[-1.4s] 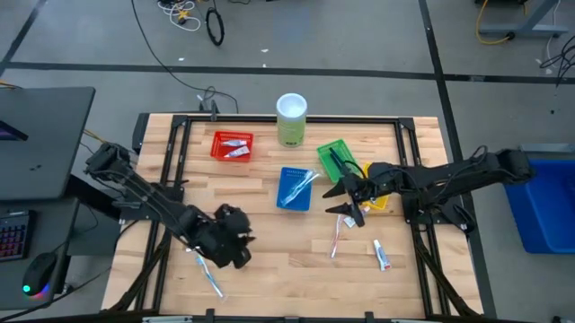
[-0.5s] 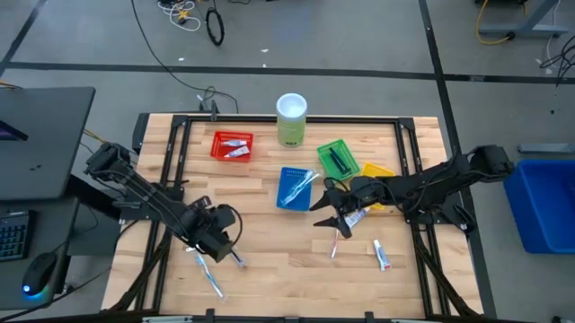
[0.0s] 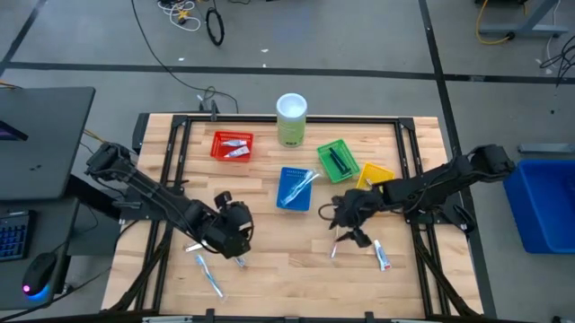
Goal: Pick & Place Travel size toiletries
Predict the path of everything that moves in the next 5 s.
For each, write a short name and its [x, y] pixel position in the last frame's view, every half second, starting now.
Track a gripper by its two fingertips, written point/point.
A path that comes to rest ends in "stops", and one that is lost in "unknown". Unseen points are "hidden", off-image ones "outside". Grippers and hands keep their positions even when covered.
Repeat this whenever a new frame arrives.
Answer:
white and purple toothpaste tube: hidden hidden hidden hidden hidden [298, 206] [295, 204] [293, 202] [290, 199] [267, 181] [240, 151]
robot's left gripper: [249, 214]/[254, 226] [251, 208]/[257, 219] [252, 208]/[257, 220] [255, 209]/[260, 221] [269, 209]/[275, 220] [276, 199]/[283, 208] [282, 204]/[288, 212] [282, 197]/[289, 205] [285, 199]/[287, 200] [272, 188]/[272, 188] [222, 147]/[222, 147]
robot's right gripper: [336, 241]/[329, 229] [358, 224]/[352, 212] [359, 220]/[355, 210] [356, 219]/[354, 216] [337, 216]/[337, 215] [297, 205]/[297, 205] [292, 201]/[292, 200] [291, 203]/[291, 202] [290, 200]/[290, 199] [290, 199]/[292, 189] [300, 197]/[303, 184]

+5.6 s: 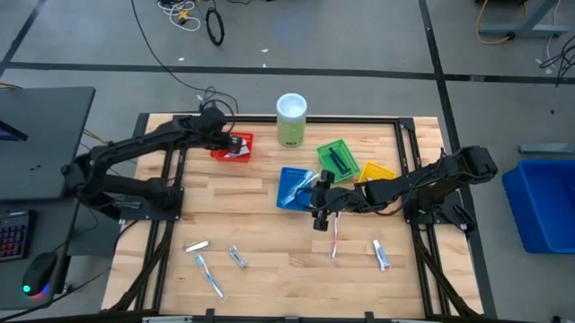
wrapped pink toothbrush: [335, 235] [335, 235] [335, 235] [335, 235] [335, 235] [335, 235] [335, 235] [336, 235] [337, 233] [332, 225] [318, 207]
robot's left gripper: [232, 141]/[232, 141] [231, 153]/[231, 153] [225, 149]/[230, 150] [233, 140]/[237, 142] [260, 181]/[262, 187] [283, 213]/[284, 220] [290, 211]/[290, 219] [289, 210]/[290, 218] [289, 209]/[290, 216] [289, 209]/[290, 216] [287, 198]/[289, 204]
robot's right gripper: [301, 204]/[303, 192] [301, 204]/[303, 192] [301, 208]/[303, 195] [305, 212]/[307, 198] [302, 216]/[304, 200] [316, 229]/[314, 216] [333, 231]/[331, 217] [339, 241]/[333, 230] [338, 234]/[334, 228] [336, 231]/[336, 230] [321, 198]/[321, 197]

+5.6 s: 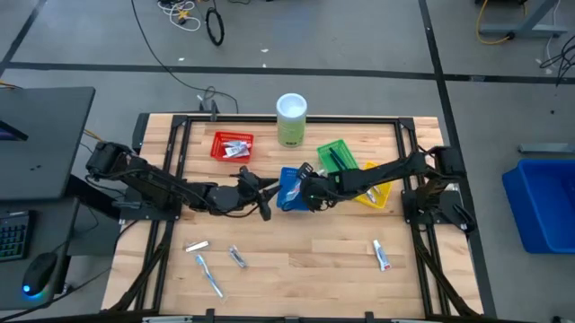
robot's left gripper: [279, 180]/[282, 186] [279, 183]/[282, 189] [279, 183]/[282, 189] [281, 190]/[283, 196] [279, 198]/[282, 204] [280, 205]/[282, 212] [258, 247]/[257, 255] [245, 252]/[243, 263] [240, 254]/[236, 266] [250, 256]/[250, 259] [282, 216]/[283, 219]
robot's right gripper: [308, 182]/[307, 181] [305, 189]/[299, 183] [301, 209]/[296, 199] [307, 232]/[305, 220] [297, 238]/[296, 227] [320, 240]/[319, 228] [316, 236]/[316, 225] [316, 236]/[316, 225] [315, 237]/[315, 226] [309, 236]/[309, 222] [300, 239]/[301, 223]

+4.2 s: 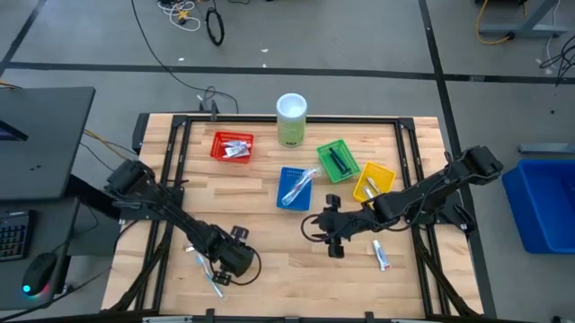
silver nail clipper: hidden hidden hidden [293, 219] [293, 219] [304, 219] [325, 212] [349, 200] [368, 190] hidden hidden
robot's left gripper: [241, 257]/[238, 266] [270, 239]/[270, 241] [289, 215]/[290, 218] [290, 215]/[291, 218] [290, 215]/[290, 218] [290, 212]/[291, 220] [290, 207]/[292, 216] stops
robot's right gripper: [313, 235]/[313, 223] [305, 239]/[304, 224] [296, 222]/[300, 207] [292, 224]/[293, 212] [293, 219]/[294, 215] [299, 222]/[299, 218] [342, 203]/[344, 199] [373, 182]/[377, 180] [374, 186]/[381, 182] [352, 181]/[361, 174] [330, 215]/[332, 204]

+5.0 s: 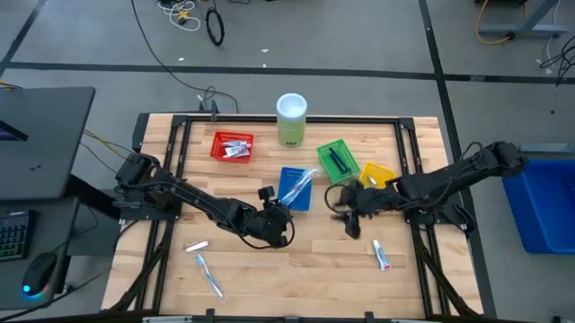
white and blue toothpaste tube: [382, 256] [382, 256] [382, 256] [382, 256] [378, 259] [362, 246] [338, 220] [315, 195] [304, 184] stops
robot's left gripper: [290, 207]/[292, 215] [290, 207]/[293, 215] [290, 207]/[293, 215] [290, 207]/[293, 215] [290, 207]/[293, 215] [295, 209]/[299, 217] [299, 201]/[304, 208] [301, 190]/[306, 196] [302, 190]/[307, 196] [303, 193]/[306, 198] [304, 195]/[305, 196]
robot's right gripper: [330, 215]/[332, 204] [376, 251]/[383, 244] [376, 254]/[385, 245] [374, 251]/[382, 243] [372, 251]/[375, 247] [339, 242]/[341, 238] [311, 191]/[314, 188] [308, 183]/[312, 180] stops

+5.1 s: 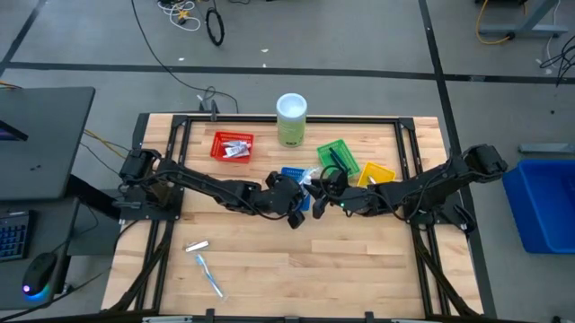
white and blue toothpaste tube: [303, 185] hidden hidden hidden [239, 147] stops
robot's left gripper: [304, 195]/[304, 196] [303, 197]/[303, 197] [276, 182]/[276, 182] [233, 153]/[233, 153] [224, 147]/[224, 147] [221, 144]/[222, 147] [221, 141]/[224, 149] [234, 169]/[237, 178] [228, 228]/[227, 238] [217, 266]/[213, 276] [212, 275]/[206, 284]
robot's right gripper: [304, 184]/[308, 180] [305, 187]/[311, 179] [315, 187]/[324, 176] [316, 189]/[324, 179] [317, 189]/[324, 179] [317, 189]/[324, 179] [317, 189]/[325, 179] [316, 195]/[323, 184] stops

